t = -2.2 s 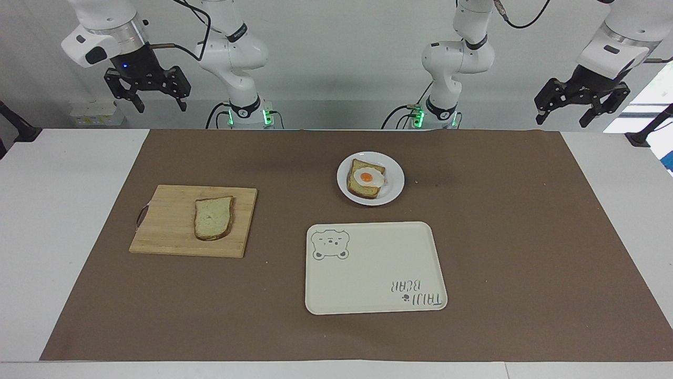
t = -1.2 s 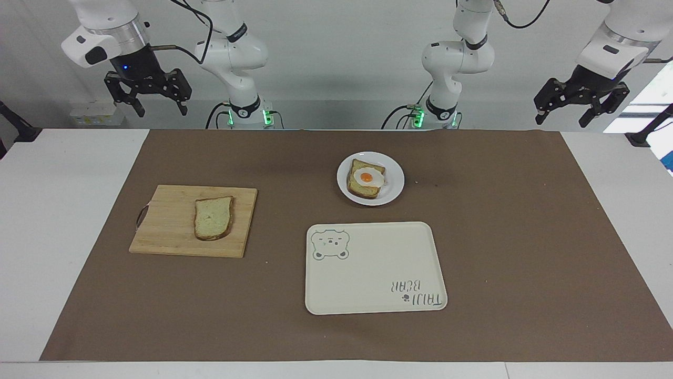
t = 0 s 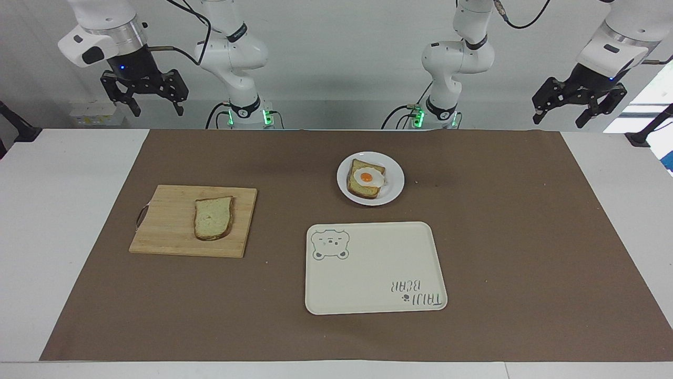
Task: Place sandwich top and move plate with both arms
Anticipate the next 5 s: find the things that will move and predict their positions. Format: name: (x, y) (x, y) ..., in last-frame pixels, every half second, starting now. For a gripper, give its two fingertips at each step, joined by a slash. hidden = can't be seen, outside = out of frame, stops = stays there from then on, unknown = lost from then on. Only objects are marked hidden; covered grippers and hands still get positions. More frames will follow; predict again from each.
robot's right gripper: (139, 113)/(179, 113) (138, 113)/(178, 113) (138, 113)/(178, 113) (138, 113)/(178, 113) (138, 114)/(178, 114) (139, 114)/(178, 114) (139, 114)/(178, 114) (139, 114)/(179, 114) (140, 116)/(179, 115) (147, 135)/(186, 134) (160, 161)/(196, 159)

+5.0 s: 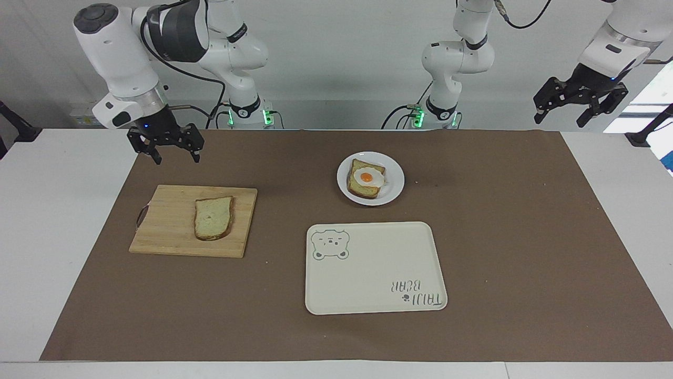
plain bread slice: (213, 218) (213, 218) (213, 218) (213, 218) (213, 218) (213, 218) (213, 218) (211, 217) (217, 207) (252, 200) (304, 195)
robot's right gripper: (161, 162)/(196, 160) (167, 195)/(200, 191) (169, 213)/(200, 208) (179, 221)/(208, 215) (184, 224)/(212, 218) (197, 224)/(209, 222) (199, 224)/(205, 222) (195, 222)/(200, 221) (195, 208)/(200, 207) (235, 203)/(240, 202) (289, 196)/(295, 196)

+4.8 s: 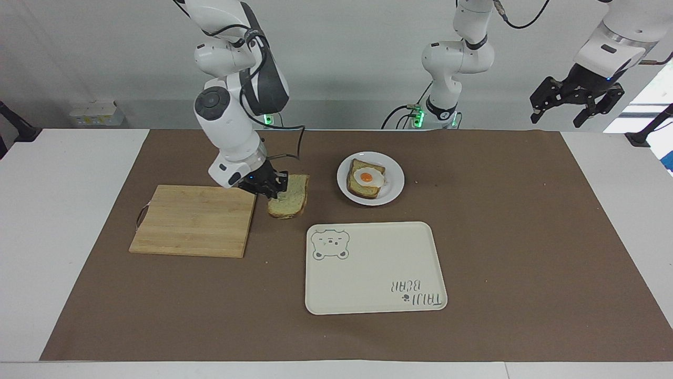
plain bread slice: (288, 196) (328, 194) (361, 189) (371, 185) stops
robot's left gripper: (536, 120)/(576, 124) (536, 120)/(576, 124) (536, 121)/(576, 124) (535, 120)/(575, 124) (535, 120)/(574, 124) (532, 120)/(572, 124) (524, 120)/(564, 125) (521, 120)/(562, 125) (525, 120)/(565, 125) (532, 122)/(572, 126) (531, 123)/(570, 127)
robot's right gripper: (271, 198)/(276, 197) (314, 196)/(319, 195) (353, 191)/(357, 191) (359, 186)/(363, 186) (355, 188)/(364, 186) (334, 191)/(363, 186) (295, 183)/(326, 181) (270, 163)/(301, 162) (221, 168)/(253, 168) (179, 159)/(213, 161) (149, 144)/(184, 147)

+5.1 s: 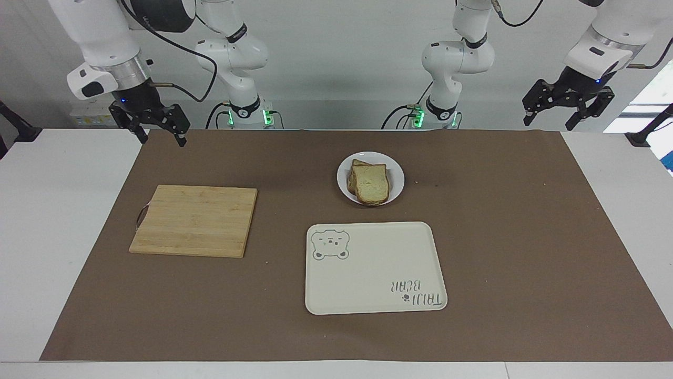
plain bread slice: (372, 184) (372, 184) (372, 184) (372, 184) (372, 184) (372, 184) (372, 184) (372, 183) (377, 177) (384, 184) (395, 205)
white round plate: (370, 178) (370, 178) (370, 178) (370, 178) (370, 178) (370, 178) (370, 178) (370, 178) (375, 174) (381, 180) (390, 200)
bread slice with fried egg: (366, 179) (366, 179) (366, 179) (366, 179) (366, 179) (366, 179) (366, 179) (366, 179) (369, 174) (376, 181) (385, 201)
robot's left gripper: (529, 123)/(568, 127) (496, 131)/(529, 138) (447, 157)/(474, 166) (413, 164)/(432, 176) (402, 168)/(415, 180) (398, 174)/(406, 183) (394, 174)/(399, 181) (394, 176)/(397, 179) (400, 175)/(400, 175) (407, 179)/(407, 180) (419, 197)/(419, 198)
robot's right gripper: (146, 140)/(182, 143) (126, 122)/(166, 124) (137, 122)/(176, 124) stops

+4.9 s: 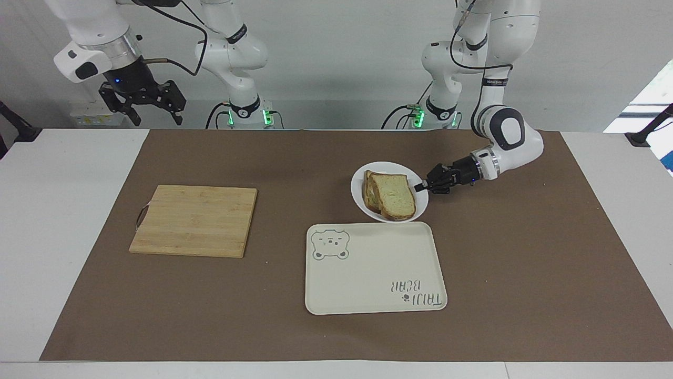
plain bread slice: (393, 196) (398, 232) (387, 244) (379, 255) (373, 260) (373, 266) (372, 268) (377, 271) stops
white round plate: (389, 192) (394, 224) (384, 238) (378, 248) (372, 253) (372, 258) (372, 261) stops
bread slice with fried egg: (384, 193) (389, 225) (379, 239) (372, 249) (366, 254) (367, 259) (367, 262) stops
robot's left gripper: (417, 191)/(417, 192) (424, 219)/(424, 219) (410, 233)/(410, 233) (412, 248)/(412, 248) (399, 247)/(400, 248) (404, 254)/(405, 255) (403, 257)/(404, 257) (410, 261)/(424, 268) (448, 228)/(469, 235) (495, 181)/(528, 187) (518, 142)/(558, 147)

